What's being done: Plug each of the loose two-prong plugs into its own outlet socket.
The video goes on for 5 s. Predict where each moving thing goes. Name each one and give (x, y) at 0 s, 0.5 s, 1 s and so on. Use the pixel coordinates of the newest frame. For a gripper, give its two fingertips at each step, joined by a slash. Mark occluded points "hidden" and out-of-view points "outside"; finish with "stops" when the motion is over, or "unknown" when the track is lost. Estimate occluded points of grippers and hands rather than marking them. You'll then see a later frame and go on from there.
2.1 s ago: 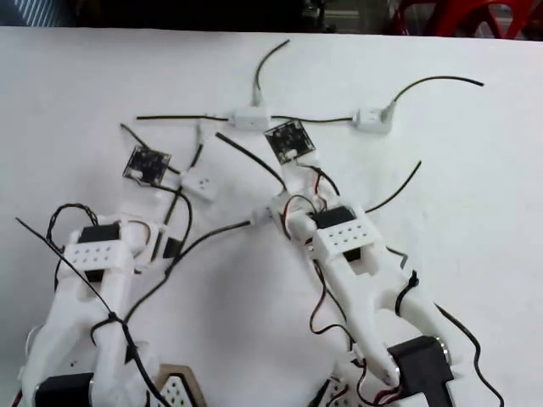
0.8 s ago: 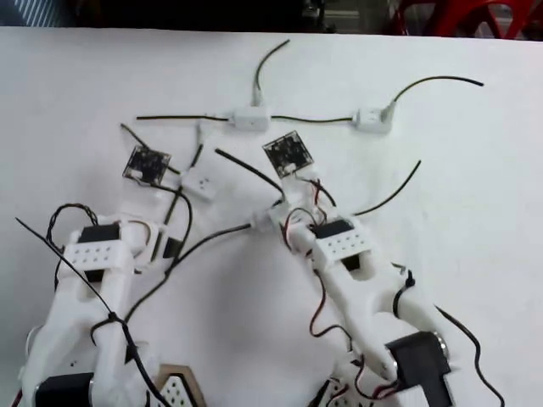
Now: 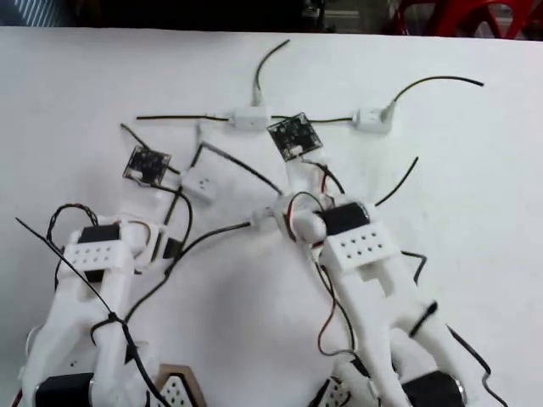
white outlet socket with cord: (271, 217) (271, 218) (266, 208) (262, 198) (260, 192) stops
white outlet socket with cord: hidden (322, 220) hidden hidden hidden hidden hidden hidden (358, 190) stops
white two-prong plug with cord: (282, 203) (270, 203) (269, 193) (269, 183) (268, 176) (268, 176) (268, 176) (267, 174) (266, 171) (265, 165) (264, 163)
left gripper: (182, 248)/(176, 237) (182, 248)/(176, 237) (178, 247)/(173, 236) (175, 246)/(169, 235) (172, 246)/(166, 235) (172, 246)/(166, 235) (168, 220)/(159, 210) (192, 195)/(174, 186) (216, 170)/(188, 161) (201, 173)/(180, 168) (194, 175)/(179, 170)
right gripper: (277, 209)/(290, 200) (258, 237)/(280, 220) (264, 229)/(286, 213) (270, 220)/(291, 206) (291, 220)/(311, 209) (328, 184)/(347, 178) (318, 178)/(340, 171) (319, 187)/(340, 181) (319, 197)/(339, 192) stops

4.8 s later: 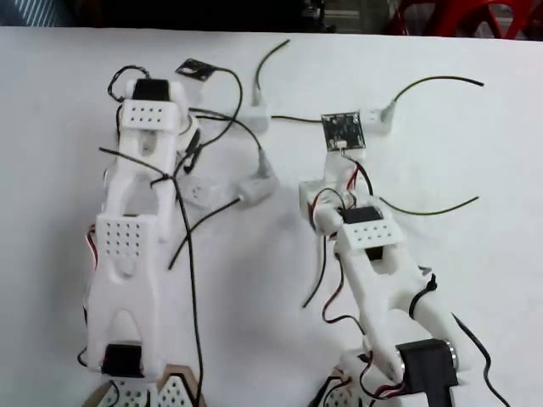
white outlet socket with cord: (199, 192) (214, 194) (214, 195) (214, 197) (215, 204) (215, 213) (212, 222) (208, 226) stops
white outlet socket with cord: (258, 189) (259, 189) (259, 189) (259, 190) (261, 191) (265, 194) (274, 199) stops
white two-prong plug with cord: (265, 163) (262, 164) (262, 164) (263, 165) (267, 171) (277, 184) (295, 205) (297, 208) (297, 208) (297, 208) hidden
white two-prong plug with cord: hidden hidden hidden hidden hidden (219, 169) (250, 243) (258, 253) stops
left gripper: (189, 173)/(176, 170) (201, 177)/(182, 170) (202, 177)/(188, 170) (199, 180)/(190, 173) (191, 186)/(183, 179) (196, 210)/(190, 202) (218, 266)/(214, 256) (210, 258)/(201, 249) (187, 250)/(181, 241) (188, 258)/(182, 249) (186, 258)/(180, 249)
right gripper: (319, 197)/(339, 192) (319, 198)/(339, 193) (319, 198)/(339, 193) (319, 198)/(339, 193) (323, 198)/(344, 193) (340, 194)/(360, 190) (364, 189)/(383, 186) (341, 208)/(360, 199) (279, 242)/(298, 226) (245, 263)/(260, 246) (246, 262)/(260, 246)

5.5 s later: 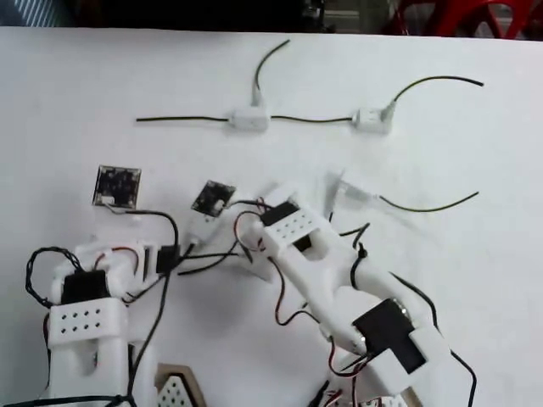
white two-prong plug with cord: (256, 256) (254, 250) (251, 247) (251, 248) (253, 238) (254, 240) (254, 243) (254, 245) stops
right gripper: (248, 262)/(259, 247) (244, 257)/(255, 242) (242, 254)/(253, 239) (243, 255)/(254, 240) (244, 244)/(255, 230) (244, 247)/(255, 232) (243, 246)/(256, 233) (245, 251)/(258, 236) (247, 257)/(259, 239) (248, 258)/(259, 240) (250, 254)/(259, 239)

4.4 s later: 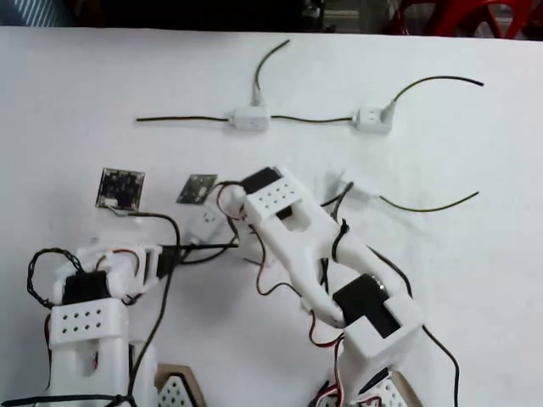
white two-prong plug with cord: (255, 247) (258, 245) (257, 248) (258, 250) (259, 251) (256, 249) (252, 247) (250, 246) (248, 249) (244, 255) (243, 257)
right gripper: (247, 259)/(259, 240) (250, 254)/(260, 238) (249, 256)/(259, 241) (250, 257)/(260, 242) (250, 258)/(260, 243) (244, 258)/(256, 242) (237, 258)/(251, 241) (242, 257)/(257, 239) (244, 260)/(258, 243) (238, 265)/(253, 250) (238, 265)/(250, 254)

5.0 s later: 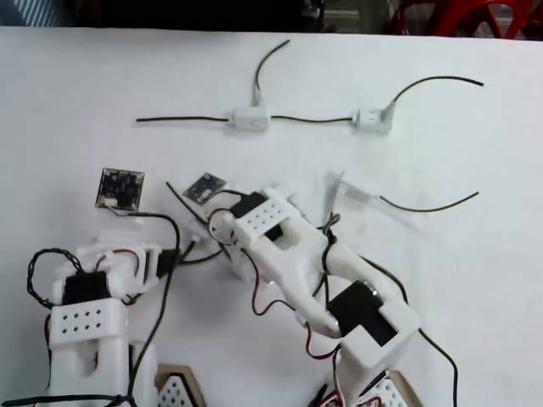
white outlet socket with cord: (207, 225) (207, 225) (207, 225) (207, 225) (207, 225) (207, 225) hidden hidden hidden hidden (191, 214)
white two-prong plug with cord: (243, 257) (242, 258) (240, 260) (240, 260) (240, 260) (240, 254) (241, 238) (242, 222) (286, 212) (330, 195) (333, 195)
left gripper: (183, 260)/(178, 252) (183, 260)/(178, 252) (183, 260)/(178, 252) (183, 260)/(178, 252) (183, 260)/(178, 252) (193, 252)/(188, 244) (217, 232)/(212, 223) (242, 211)/(237, 203) (246, 237)/(240, 227) (235, 249)/(214, 234) (213, 230)/(176, 212)
right gripper: (238, 265)/(250, 254) (237, 266)/(249, 255) (236, 266)/(247, 257) (236, 266)/(247, 257) (236, 266)/(247, 257) (234, 259)/(246, 250) (232, 244)/(247, 235) (230, 228)/(247, 220) (267, 209)/(281, 201) (304, 177)/(318, 178) (306, 175)/(321, 176)

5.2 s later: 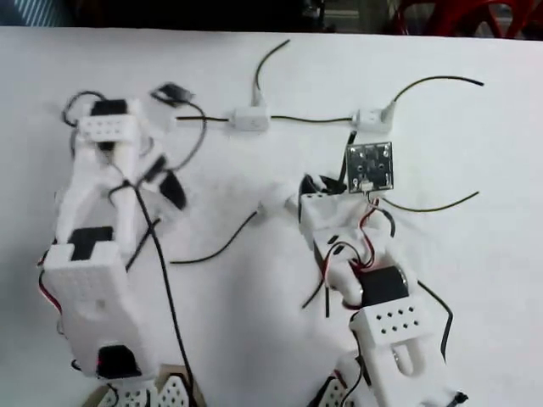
white outlet socket with cord: (176, 203) (176, 203) (176, 203) (176, 203) (177, 203) (178, 205) (179, 206) (207, 190) (212, 187) stops
white two-prong plug with cord: (333, 195) (305, 205) (254, 192) (202, 179) (187, 176) (185, 181) (183, 185) (214, 175) (220, 173) stops
left gripper: (183, 208)/(148, 192) (142, 169)/(106, 164) (137, 194)/(111, 187) (132, 219)/(115, 210) (131, 220)/(117, 212) (131, 222)/(118, 213) (131, 223)/(118, 214) (131, 223)/(118, 214) (124, 209)/(114, 203) (145, 202)/(137, 211) (179, 226)/(169, 233)
right gripper: (306, 175)/(321, 176) (277, 187)/(292, 186) (236, 187)/(249, 181) (194, 186)/(206, 177) (181, 186)/(193, 176) (179, 191)/(192, 181) (177, 197)/(191, 186) (211, 176)/(228, 165) (244, 141)/(266, 131) (332, 189)/(351, 183) (329, 225)/(343, 222)

